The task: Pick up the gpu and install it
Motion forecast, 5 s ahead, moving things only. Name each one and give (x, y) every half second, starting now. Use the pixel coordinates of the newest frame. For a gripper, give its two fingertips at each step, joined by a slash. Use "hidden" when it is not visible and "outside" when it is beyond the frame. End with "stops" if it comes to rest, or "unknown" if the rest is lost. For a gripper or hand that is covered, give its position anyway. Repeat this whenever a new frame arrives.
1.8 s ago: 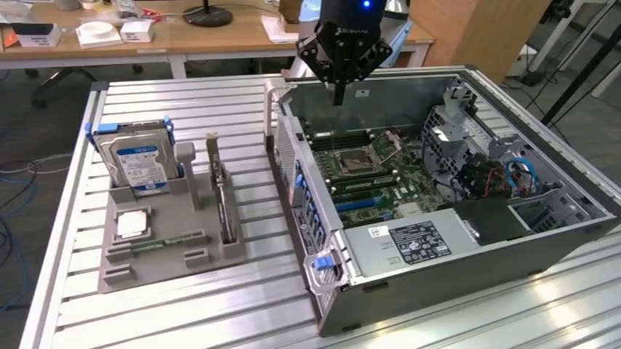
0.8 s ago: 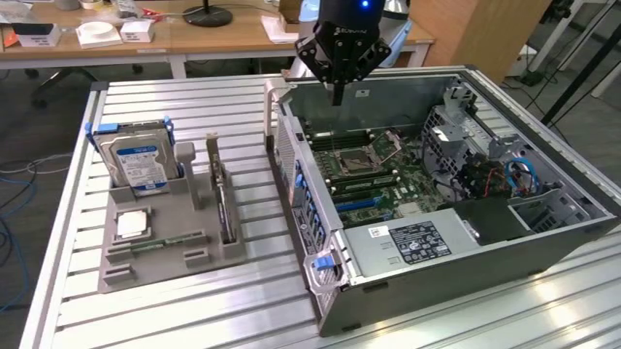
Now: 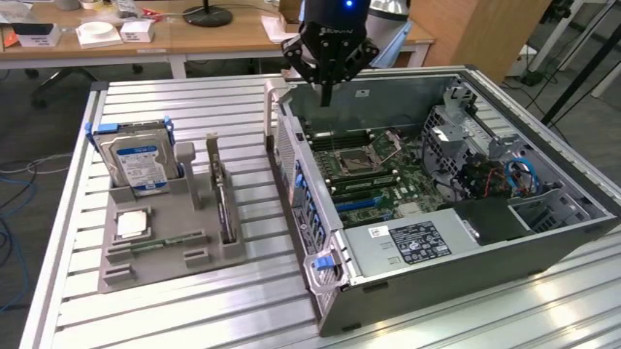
gripper: (322, 103)/(322, 103) (315, 104)/(314, 104) (312, 104)/(311, 104) (312, 104)/(311, 104) (312, 104)/(311, 104) (310, 104)/(310, 104) (297, 108)/(296, 108) (282, 110)/(281, 110) (266, 113)/(265, 113) (249, 114)/(249, 114) (233, 116)/(233, 116)

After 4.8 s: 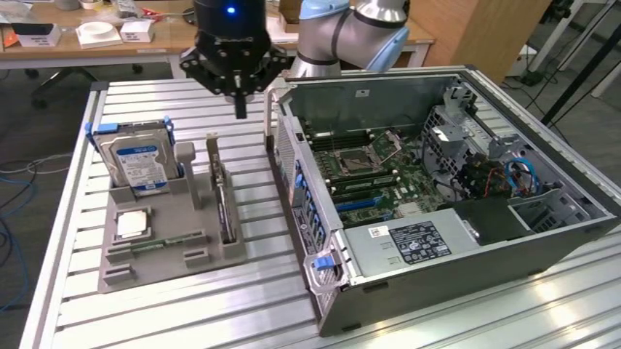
gripper: (240, 115)/(239, 115) (223, 117)/(222, 117) (206, 119)/(205, 119) (201, 119)/(201, 119) (201, 119)/(201, 119) (201, 119)/(201, 119) (201, 119)/(201, 119) (208, 119)/(194, 120) (215, 118)/(187, 120) (217, 124)/(188, 126) (219, 134)/(190, 136)

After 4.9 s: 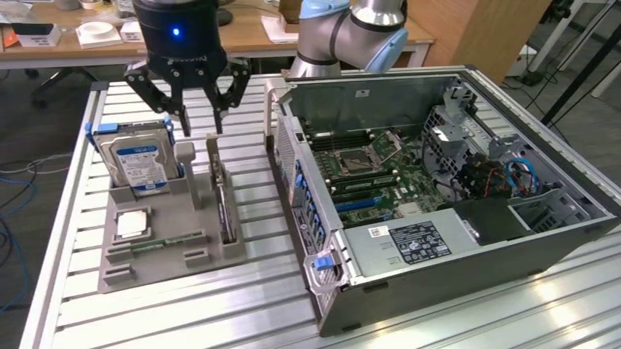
gripper: (218, 132)/(189, 134) (222, 145)/(193, 148) (231, 153)/(202, 156) (240, 158)/(211, 161) (241, 163)/(213, 166) (241, 168)/(214, 170) (241, 172)/(214, 175) (238, 177)/(211, 180) (236, 181)/(210, 184) (236, 185)/(210, 188) (236, 189)/(210, 192)

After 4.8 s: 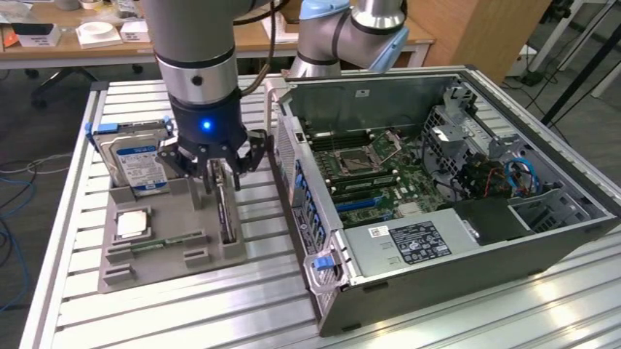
gripper: (236, 188)/(210, 190) (237, 192)/(211, 194) (237, 196)/(211, 198) (236, 199)/(211, 202) (235, 203)/(210, 206) (234, 207)/(210, 209) (234, 207)/(210, 209) (234, 205)/(210, 207) (234, 205)/(210, 207) (229, 205)/(214, 207) (228, 206)/(216, 207)

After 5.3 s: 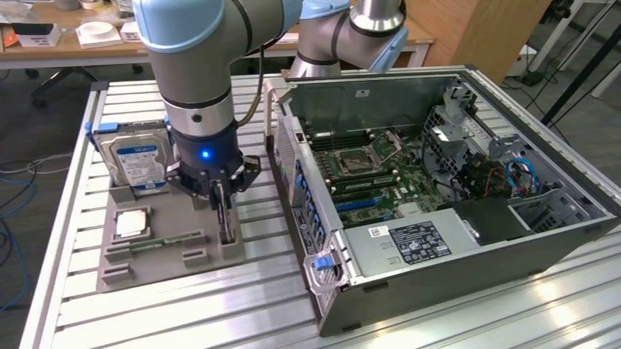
graphics card: (222, 202) (222, 202) (222, 201) (221, 198) (219, 195) (217, 188) (215, 179) (214, 171) (212, 163) (211, 151) (209, 140)
gripper: (228, 206)/(216, 207) (228, 206)/(216, 207) (228, 206)/(216, 207) (227, 205)/(216, 206) (226, 197)/(215, 199) (225, 188)/(213, 189) (223, 178)/(211, 179) (222, 169)/(210, 170) (220, 159)/(208, 160) (218, 147)/(205, 147) (215, 134)/(202, 134)

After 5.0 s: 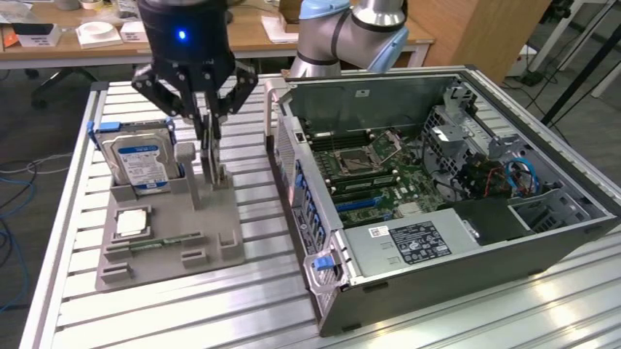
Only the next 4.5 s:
graphics card: (209, 140) (206, 126) (207, 114) (211, 107) (216, 99) (223, 93) (242, 91) (261, 90) (279, 88) (298, 87)
gripper: (215, 134)/(202, 134) (213, 119)/(199, 120) (210, 104)/(196, 105) (208, 89)/(193, 90) (212, 89)/(197, 89) (232, 87)/(217, 87) (251, 85)/(237, 86) (269, 84)/(255, 84) (286, 83)/(272, 83) (301, 82)/(288, 82)

